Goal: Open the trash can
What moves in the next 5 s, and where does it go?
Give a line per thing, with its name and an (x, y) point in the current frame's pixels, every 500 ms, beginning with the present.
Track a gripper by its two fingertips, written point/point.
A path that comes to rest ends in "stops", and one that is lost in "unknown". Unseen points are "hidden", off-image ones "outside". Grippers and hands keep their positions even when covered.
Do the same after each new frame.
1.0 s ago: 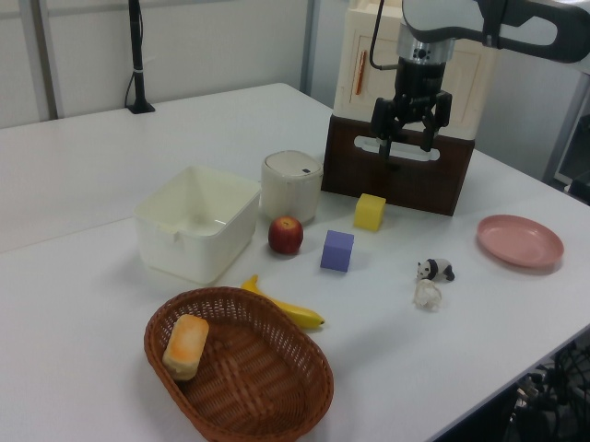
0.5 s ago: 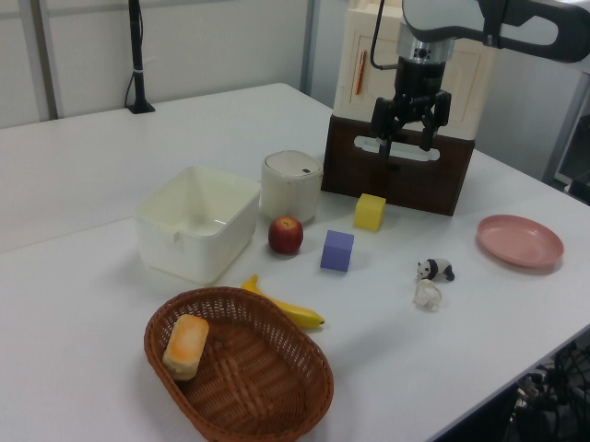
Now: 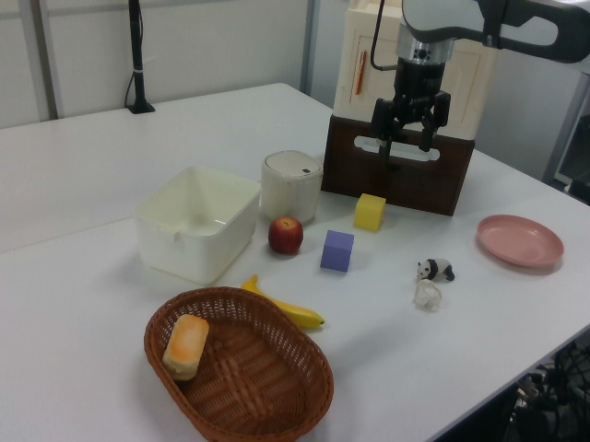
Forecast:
gripper: (423, 150)/(385, 158) (423, 151)/(385, 159) (429, 157)/(391, 165) (429, 158)/(391, 166) (429, 158)/(391, 166) (428, 160)/(393, 167) (399, 161)/(397, 161) (359, 145)/(359, 145) (334, 131)/(334, 131) (322, 145)/(322, 145) (318, 154)/(318, 154)

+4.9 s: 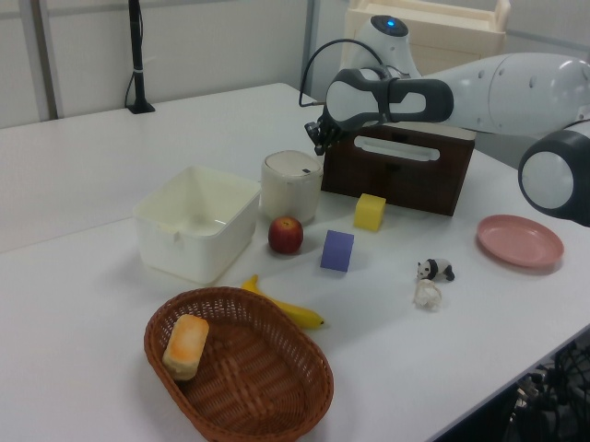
gripper: (319, 152)/(319, 152) (316, 158)/(316, 158) (313, 161)/(312, 161) (309, 163)/(309, 163) (308, 166)/(308, 166) (309, 168)/(308, 168) (308, 168)/(308, 168) (317, 116)/(317, 116) (336, 122)/(336, 122) (367, 147)/(363, 148) (402, 146)/(365, 150)

